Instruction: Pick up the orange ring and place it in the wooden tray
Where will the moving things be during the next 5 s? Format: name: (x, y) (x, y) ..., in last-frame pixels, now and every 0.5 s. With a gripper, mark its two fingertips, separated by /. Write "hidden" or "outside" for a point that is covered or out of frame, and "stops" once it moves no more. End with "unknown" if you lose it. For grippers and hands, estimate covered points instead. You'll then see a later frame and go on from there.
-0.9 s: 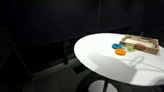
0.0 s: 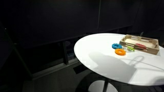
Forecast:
gripper: outside outside (153, 37)/(147, 40) (149, 42)/(141, 45) (148, 42)/(141, 45) (139, 39)/(131, 41) (132, 42)/(125, 44) (128, 46)/(121, 48) (126, 50)/(119, 51) (125, 51)/(118, 52) (124, 50)/(117, 52)

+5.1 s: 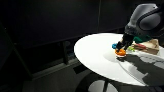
orange ring: (120, 52) (120, 52) (119, 53) (120, 53) (120, 53) (120, 53) (120, 52) (120, 48) (124, 42) (131, 37) (139, 35)
gripper: (124, 50)/(117, 52) (123, 51)/(116, 53) (122, 52)/(117, 53) (121, 51)/(116, 53) (122, 51)/(116, 53) (119, 52)/(117, 53) (118, 52)/(117, 52) (118, 47)/(117, 48) (120, 41)/(119, 42) (128, 36)/(127, 36) (136, 34)/(135, 34)

